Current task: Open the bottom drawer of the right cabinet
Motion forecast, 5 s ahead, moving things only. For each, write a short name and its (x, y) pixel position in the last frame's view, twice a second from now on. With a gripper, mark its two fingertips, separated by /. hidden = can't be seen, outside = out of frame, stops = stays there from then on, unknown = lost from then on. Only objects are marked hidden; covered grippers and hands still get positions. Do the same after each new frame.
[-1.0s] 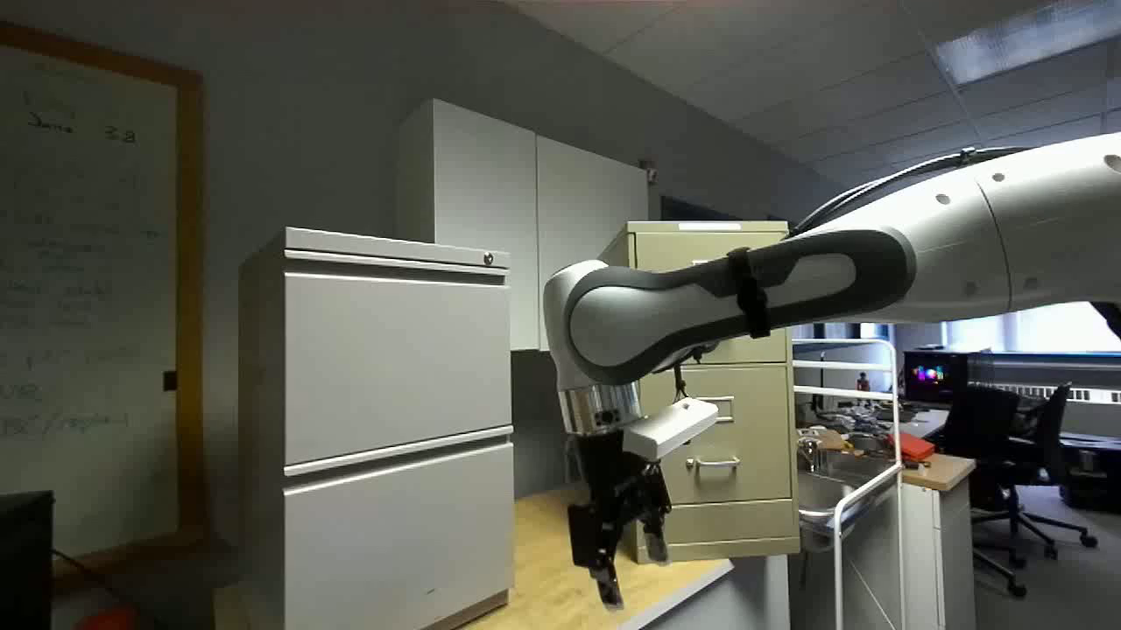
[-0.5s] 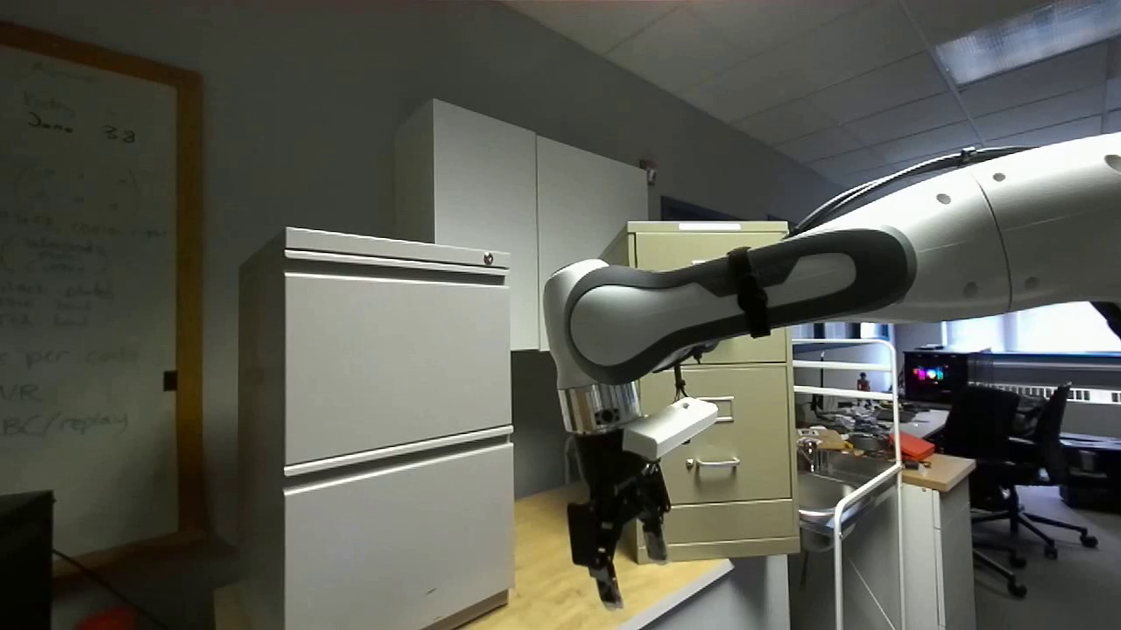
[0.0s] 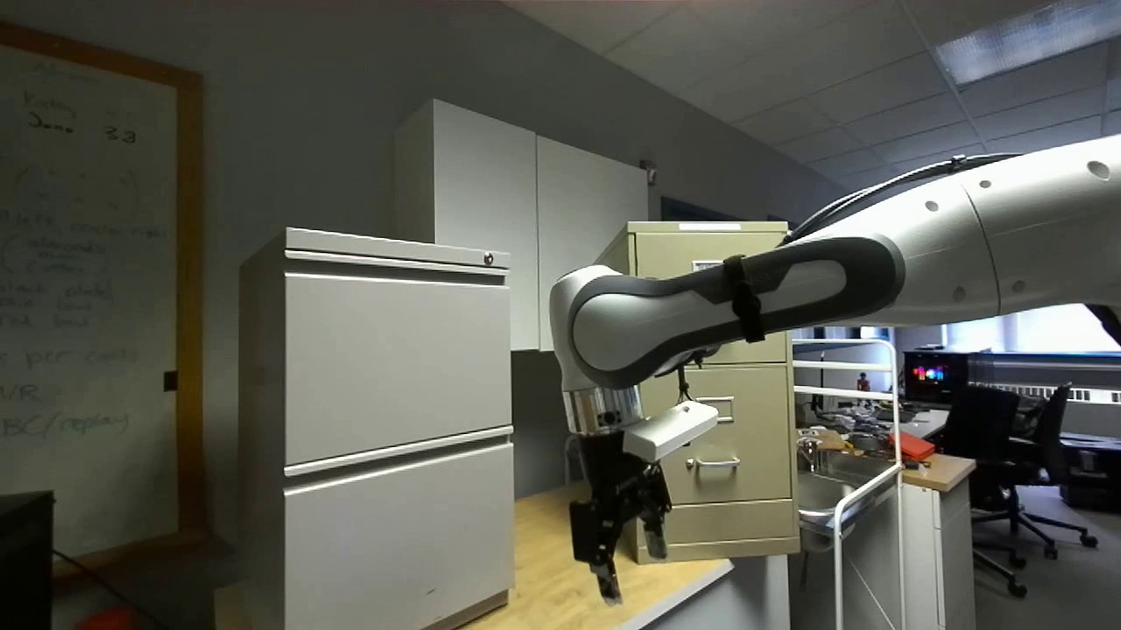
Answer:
gripper: (657, 554)/(615, 590) (678, 543)/(632, 564) (713, 537)/(664, 540) (761, 523)/(711, 512) (806, 501)/(755, 482) (809, 493)/(759, 473) (806, 488)/(758, 467) (793, 454)/(752, 429) (776, 442)/(738, 419) (776, 447)/(739, 425) (768, 452)/(731, 432)

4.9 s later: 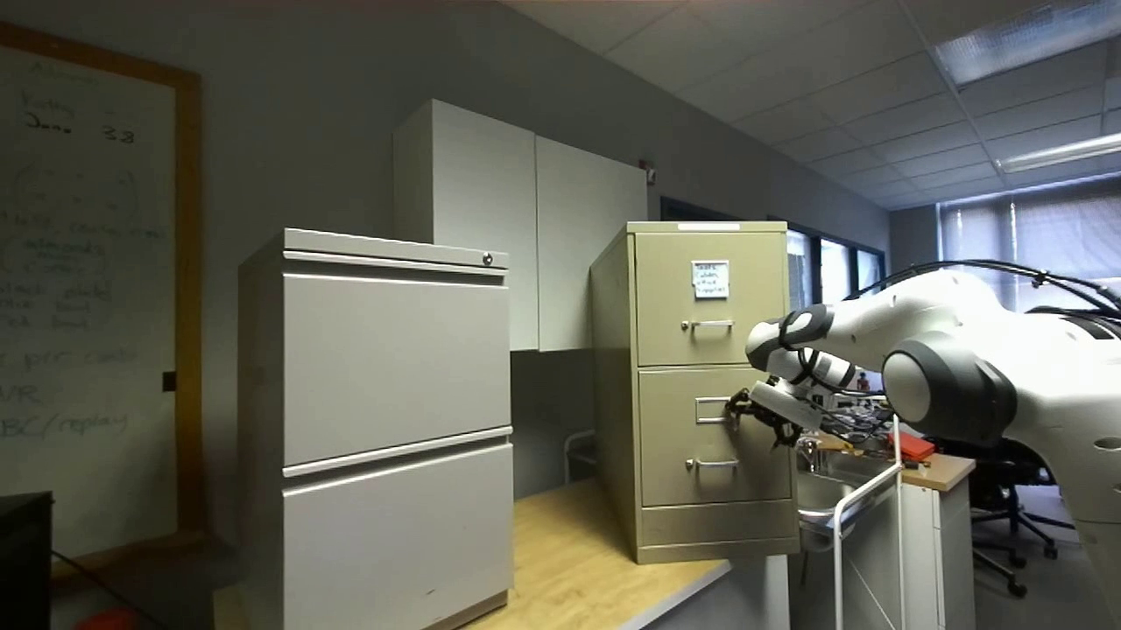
gripper: (769, 451)/(733, 430) (760, 467)/(723, 446) (758, 468)/(722, 446) (760, 492)/(723, 471) (760, 492)/(723, 471) (743, 478)/(725, 469) stops

